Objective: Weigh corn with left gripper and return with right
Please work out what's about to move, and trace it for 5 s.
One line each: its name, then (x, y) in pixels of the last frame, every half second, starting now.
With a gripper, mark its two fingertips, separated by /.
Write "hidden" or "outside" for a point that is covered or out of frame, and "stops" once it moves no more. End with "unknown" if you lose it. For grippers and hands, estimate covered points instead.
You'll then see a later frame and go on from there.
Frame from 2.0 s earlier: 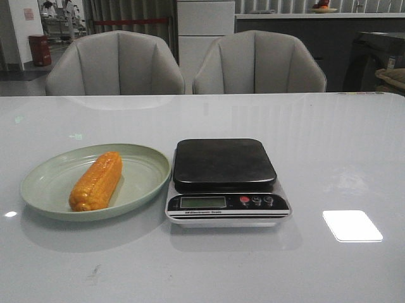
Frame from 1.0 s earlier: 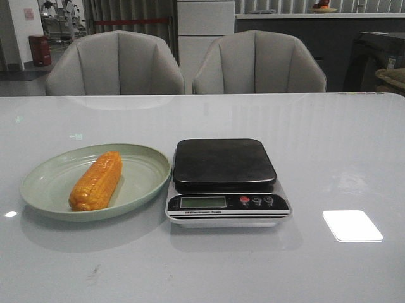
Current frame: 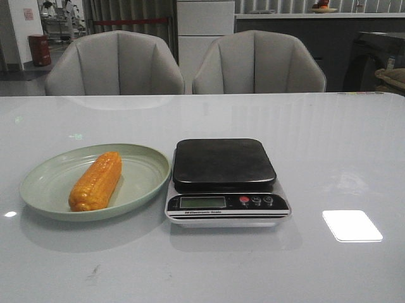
orange corn cob: (97, 181) (97, 181) (96, 182) (94, 183) (113, 159) (167, 122) (224, 149) stops
robot's left gripper: outside outside outside/(46, 132) (69, 171)/(110, 170) (100, 195)/(121, 195) (178, 139)/(198, 135) (223, 166)/(257, 159) (205, 133)/(247, 128) (95, 76)/(143, 68) outside outside

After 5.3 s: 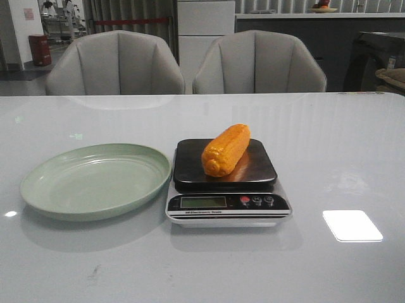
orange corn cob: (226, 150) (226, 150) (226, 150) (222, 149) (206, 142) (190, 135) (128, 132) (92, 177) (90, 182) stops
robot's right gripper: outside outside outside (186, 69)/(241, 81) (187, 131)/(234, 138) (206, 163)/(238, 168) (103, 144)/(139, 151) (63, 165)/(109, 172) (104, 127)/(152, 129) (198, 71)/(239, 67) (289, 74)/(337, 76)

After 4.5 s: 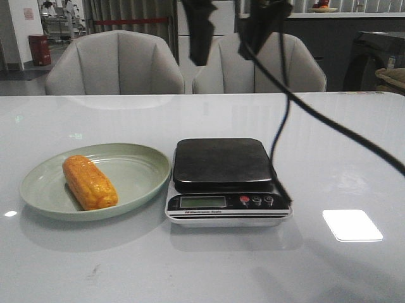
robot's right gripper: (197, 71)/(238, 67) (287, 75)/(336, 76) outside outside outside outside outside outside outside outside outside

